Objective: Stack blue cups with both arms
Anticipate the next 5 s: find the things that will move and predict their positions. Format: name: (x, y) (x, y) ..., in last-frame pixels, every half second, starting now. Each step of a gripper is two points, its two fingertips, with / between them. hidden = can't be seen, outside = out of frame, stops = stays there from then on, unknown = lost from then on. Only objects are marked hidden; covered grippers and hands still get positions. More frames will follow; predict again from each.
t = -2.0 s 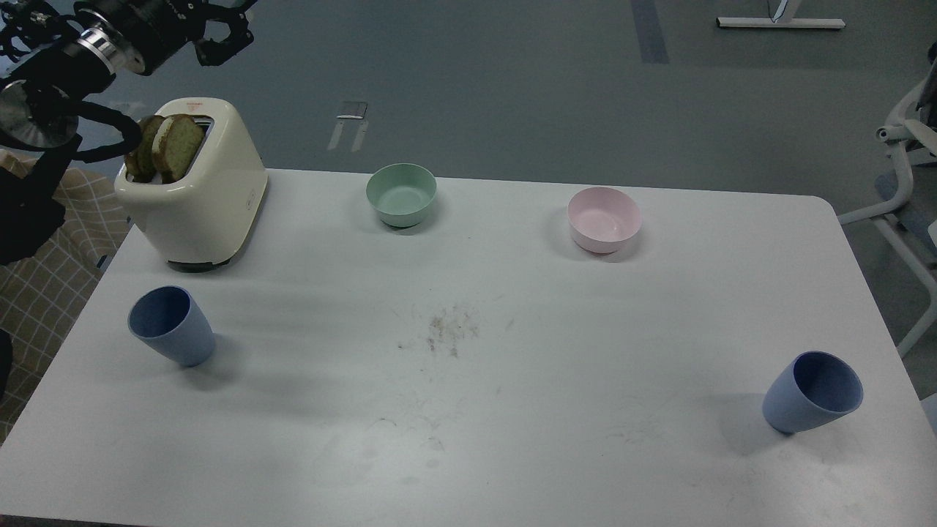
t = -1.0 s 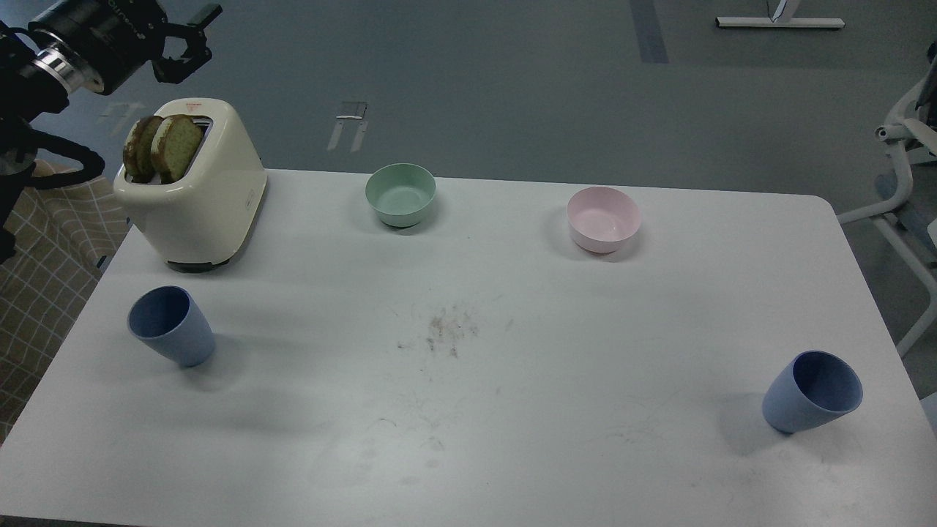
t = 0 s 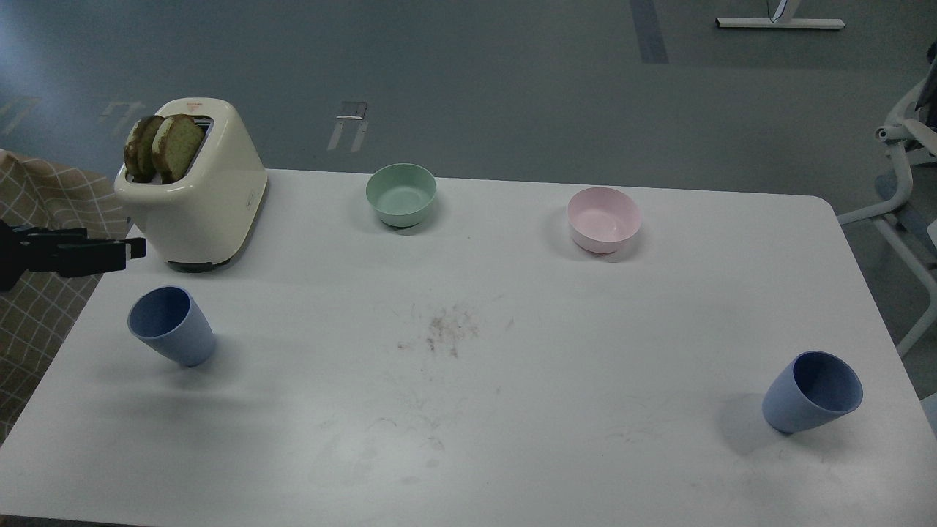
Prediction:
blue cup: (173, 326) (173, 326) (173, 326) (173, 326) (192, 316) (326, 245) (443, 262) (461, 283) stops
robot's left gripper: (140, 254)/(84, 244) (157, 278)/(106, 267) (162, 295)/(120, 289) (149, 308)/(143, 308) (158, 297)/(158, 297) (282, 200)/(282, 200) (430, 231)/(429, 231) (451, 257)/(451, 257) (476, 277)/(443, 243) (473, 88)/(435, 106) outside

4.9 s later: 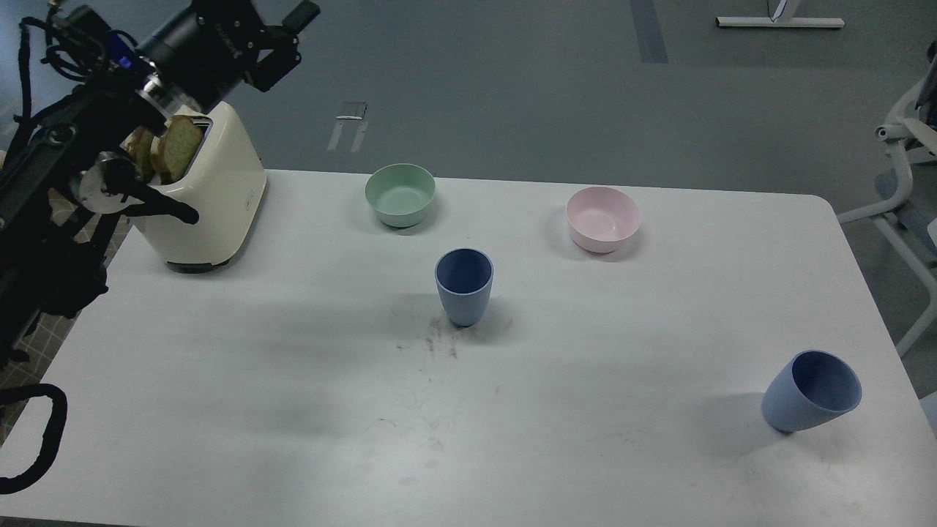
blue cup: (811, 391) (811, 391) (811, 391) (811, 391) (811, 391) (808, 317) (672, 162) (518, 186) (484, 219) (481, 230) (474, 240)
robot's left gripper: outside/(302, 1) outside/(173, 17) outside/(178, 26) outside/(186, 41) outside/(192, 44) outside/(189, 42) outside/(201, 37) outside/(202, 28) stops
robot's right gripper: outside (835, 230)/(894, 230) (836, 354)/(896, 349) (828, 366)/(857, 365) (833, 371)/(833, 371) (838, 313)/(838, 313) (745, 113)/(745, 113) (523, 169)/(523, 169) (500, 198)/(500, 198) (495, 215)/(498, 214) (488, 224)/(512, 211)

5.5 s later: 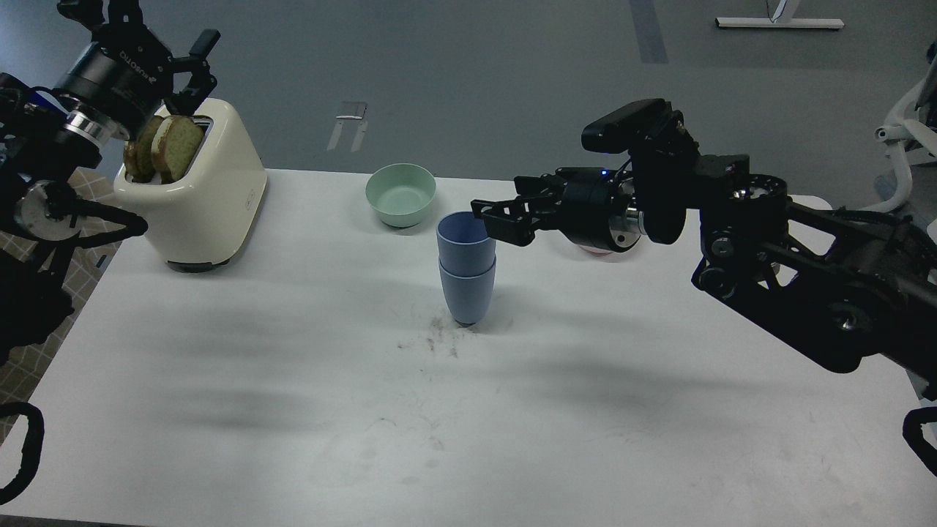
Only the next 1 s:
blue cup: (467, 250) (475, 258) (479, 265)
robot's left gripper: outside/(210, 28) outside/(217, 33) outside/(231, 31)
robot's right gripper: (469, 207)/(522, 180) outside outside

